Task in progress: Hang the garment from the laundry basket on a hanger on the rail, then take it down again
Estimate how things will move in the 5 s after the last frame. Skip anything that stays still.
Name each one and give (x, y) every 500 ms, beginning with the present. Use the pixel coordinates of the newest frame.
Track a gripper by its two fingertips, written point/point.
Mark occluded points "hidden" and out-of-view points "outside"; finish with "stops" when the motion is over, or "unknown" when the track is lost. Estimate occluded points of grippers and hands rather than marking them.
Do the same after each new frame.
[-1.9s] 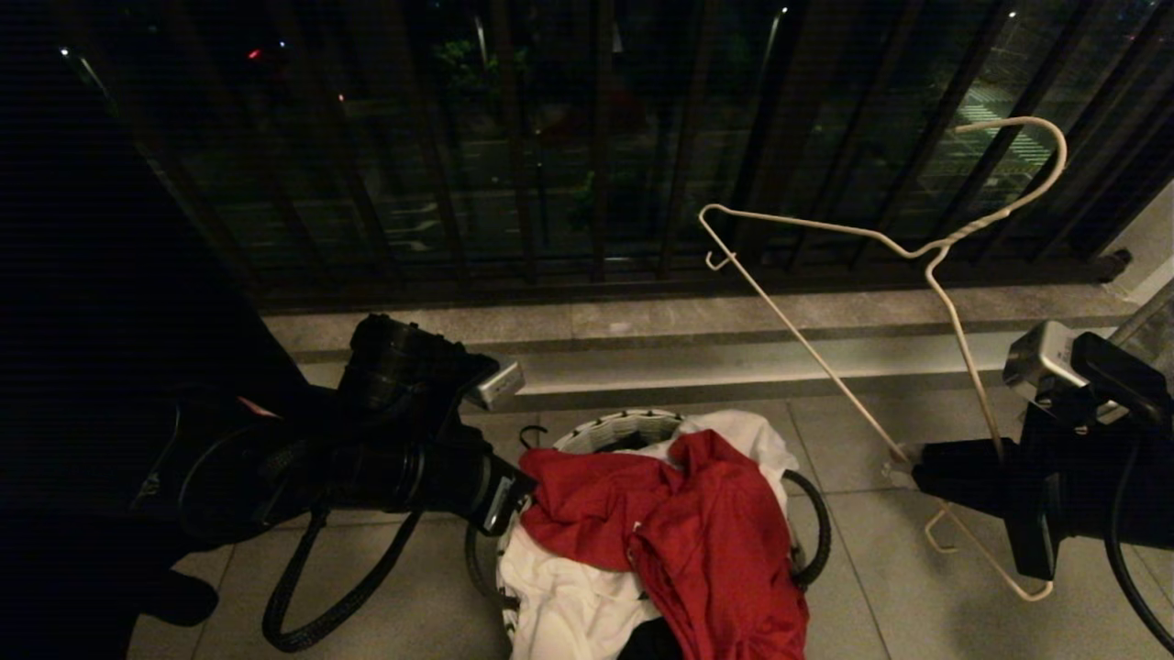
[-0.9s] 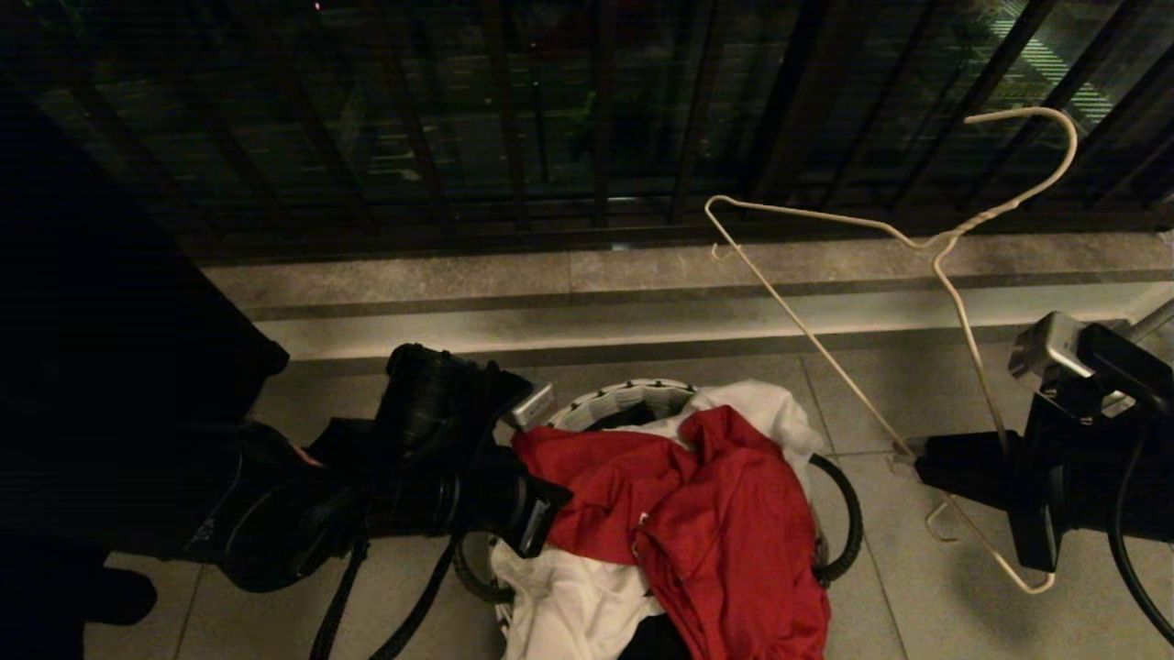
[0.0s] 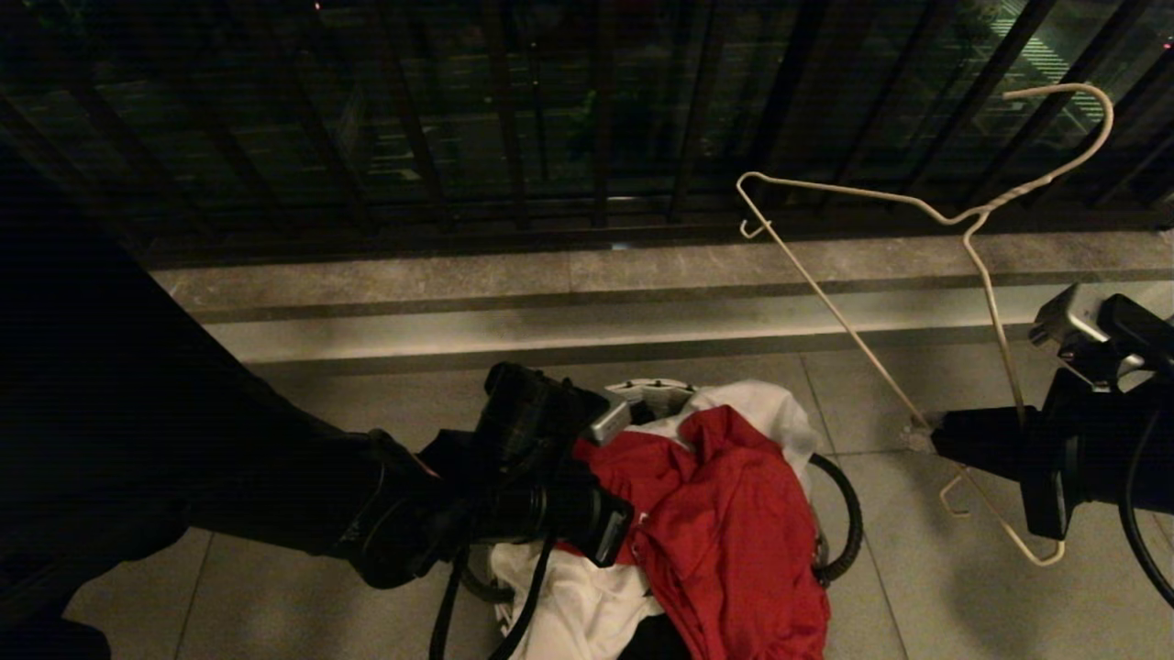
white wire hanger: (936, 302) (949, 289) (959, 280) (967, 273) stops
robot's left gripper: (636, 514)/(639, 516) (652, 528)/(654, 530) (613, 520)/(654, 554) (611, 509)/(674, 565) (601, 501)/(666, 568) (603, 500)/(670, 570) (615, 471)/(682, 535) (621, 451)/(690, 513) (618, 417)/(689, 476) (612, 439)/(677, 503) (604, 437)/(666, 504)
robot's right gripper: (913, 437)/(919, 427) (922, 422)/(928, 413) (928, 415)/(935, 406) (933, 410)/(940, 401) stops

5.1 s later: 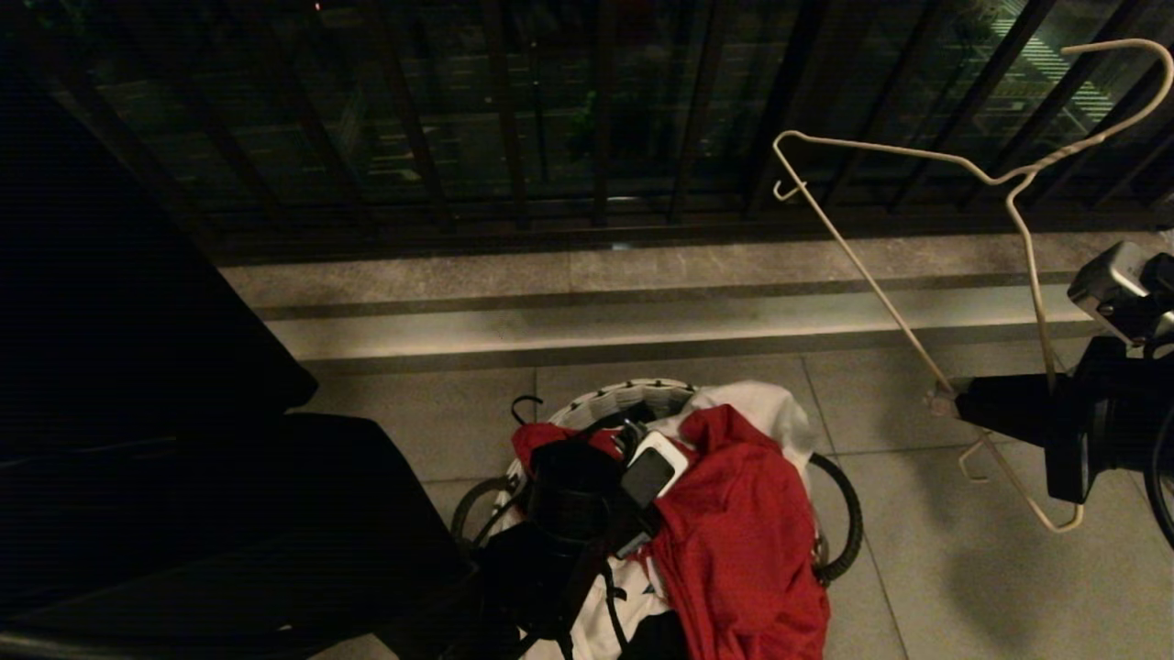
white wire hanger: (972, 266) (972, 266) (972, 265) (972, 265) (971, 261) (969, 251) (971, 239) (989, 223) (976, 225) (957, 231) (958, 229)
red T-shirt: (697, 524) (697, 524) (697, 524) (697, 524) (697, 525) (695, 527) (692, 528) (686, 528) (676, 528) stops
robot's left gripper: (601, 431)/(664, 496) (591, 415)/(656, 476) (605, 420)/(646, 457) (623, 423)/(625, 425) (610, 419)/(613, 420) (597, 451)/(601, 452) (609, 446)/(613, 447) (596, 430)/(600, 430) (568, 421)/(572, 421) (561, 415)/(565, 416) (564, 427)/(568, 428)
robot's right gripper: (937, 402)/(944, 393) (936, 402)/(943, 393) (936, 402)/(943, 393) (936, 401)/(943, 392) (936, 398)/(943, 389) (935, 381)/(942, 373) (921, 365)/(928, 359) (932, 349)/(939, 343) (914, 341)/(920, 336) (900, 346)/(907, 342) (902, 345)/(908, 341)

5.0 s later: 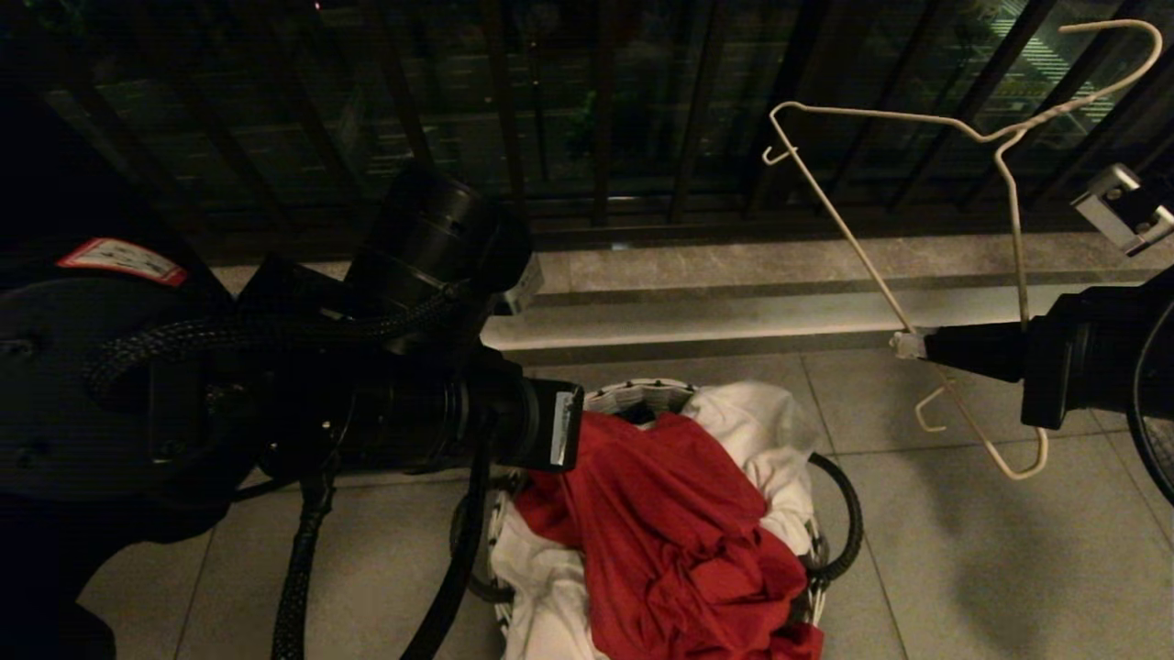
white wire hanger: (958, 229) (958, 229) (959, 228) (955, 229) (954, 229) (938, 249) (916, 277) (894, 304) (874, 351) (854, 403) (883, 397)
red T-shirt: (670, 532) (668, 535) (653, 540) (638, 545) (626, 550) (613, 548) (599, 543) (584, 538) (578, 533) stops
robot's left gripper: (564, 427)/(568, 428) (563, 431)/(567, 432) (560, 423)/(564, 423) (565, 400)/(568, 400) (565, 404)/(569, 404) (568, 396)/(572, 397) (570, 369)/(574, 369) (517, 353)/(521, 353) (483, 348)/(487, 348) (492, 333)/(496, 332) (509, 347)/(512, 346)
robot's right gripper: (902, 345)/(908, 341) (903, 345)/(909, 341) (906, 345)/(912, 340) (900, 350)/(905, 345) (899, 350)/(905, 345) (898, 352)/(904, 347) (895, 355)/(900, 350) (865, 401)/(871, 394) (867, 494)/(873, 484) (890, 582)/(891, 567) (918, 530)/(921, 517)

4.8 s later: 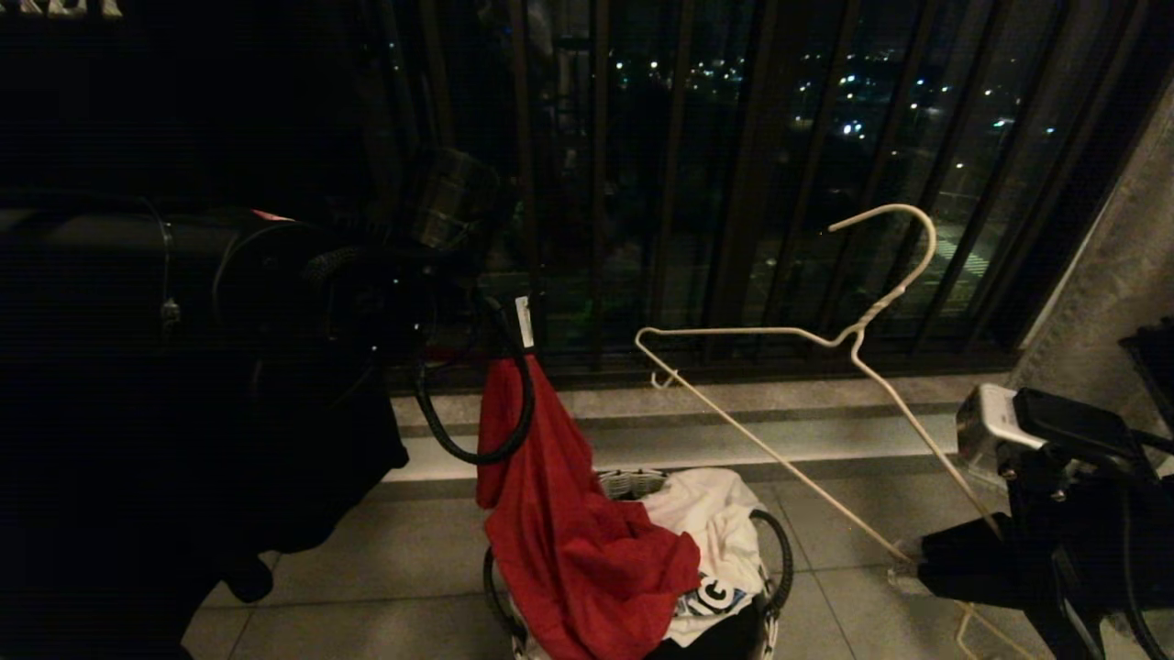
white wire hanger: (842, 434) (946, 340) (1049, 246) (1071, 229) (1093, 213) (959, 349) (883, 442) (842, 490) (824, 478) (793, 464) (773, 447)
red T-shirt: (572, 524) (583, 536) (594, 548) (589, 551) (583, 554) (576, 522) (565, 492) (563, 489) (566, 490) (567, 487) (564, 478)
robot's left gripper: (505, 339)/(508, 338) (530, 377)/(533, 377) (588, 409)/(592, 409) (573, 439)/(577, 440) (572, 412)/(576, 412) (515, 336)/(519, 336) (500, 289)/(504, 288) (506, 280)/(510, 279) (515, 285)/(519, 284) (522, 282)/(525, 281) (519, 274)/(523, 273)
robot's right gripper: (898, 574)/(899, 558) (945, 468)/(951, 457) (1008, 374)/(1017, 366) (1052, 352)/(1063, 344) (1052, 362)/(1061, 354) (960, 484)/(964, 470) (935, 599)/(932, 579) outside/(915, 650) outside outside outside/(806, 638)

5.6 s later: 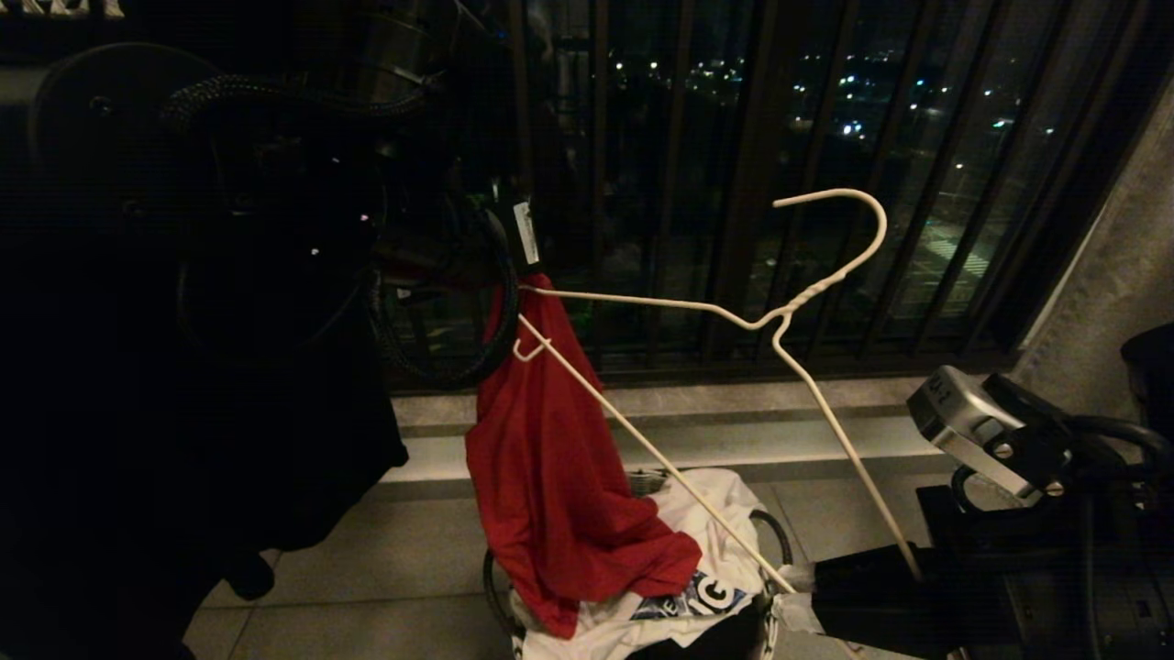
white wire hanger: (752, 424) (752, 439) (752, 455) (754, 470) (779, 482) (804, 493) (816, 505) (820, 517) (831, 523) (845, 526) (839, 540)
red T-shirt: (560, 467) (561, 475) (563, 483) (565, 490) (565, 497) (565, 504) (566, 508) stops
robot's left gripper: (513, 267)/(517, 266) (509, 270)/(513, 269) (510, 277)/(514, 276) (535, 310)/(539, 309) (526, 338)/(530, 338) (536, 340)/(540, 341) (538, 337)/(542, 337) (553, 343)/(556, 344) (536, 361)/(539, 363) (566, 353)/(570, 355) (571, 368)/(574, 370)
robot's right gripper: (784, 601)/(785, 583) (795, 608)/(797, 590) (791, 596)/(794, 579) (803, 656)/(804, 635) outside outside outside outside outside outside outside

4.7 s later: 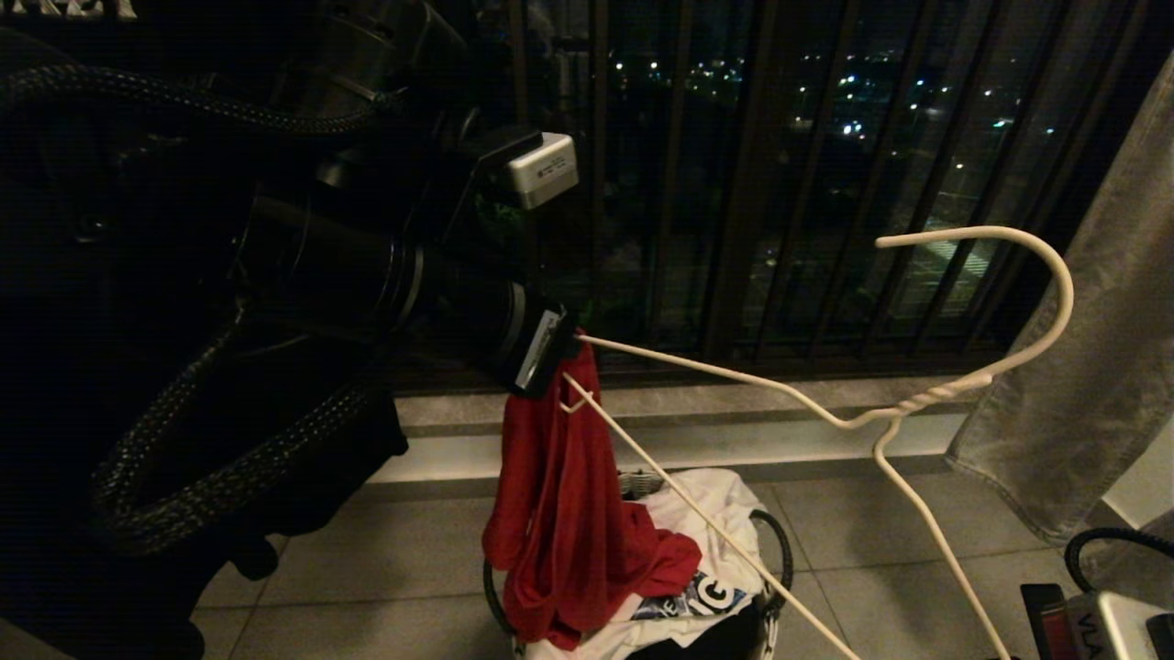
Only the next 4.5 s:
white wire hanger: (851, 528) (845, 550) (869, 570) (846, 600) (822, 631) (816, 619) (807, 582) (795, 543) (741, 493) (697, 466)
red T-shirt: (574, 510) (568, 517) (578, 513) (575, 519) (572, 524) (586, 536) (598, 523) (610, 508) (604, 501) (594, 504)
robot's left gripper: (579, 347)/(583, 349) (583, 363)/(586, 365) (598, 352)/(601, 354) (589, 319)/(593, 321) (629, 337)/(632, 340) (661, 370)/(664, 373) (671, 375)/(674, 378) (705, 324)/(709, 327) (720, 315)/(723, 319) (718, 332)/(722, 336)
robot's right gripper: outside outside outside outside outside outside outside outside (786, 607)/(785, 586) (748, 592)/(747, 573)

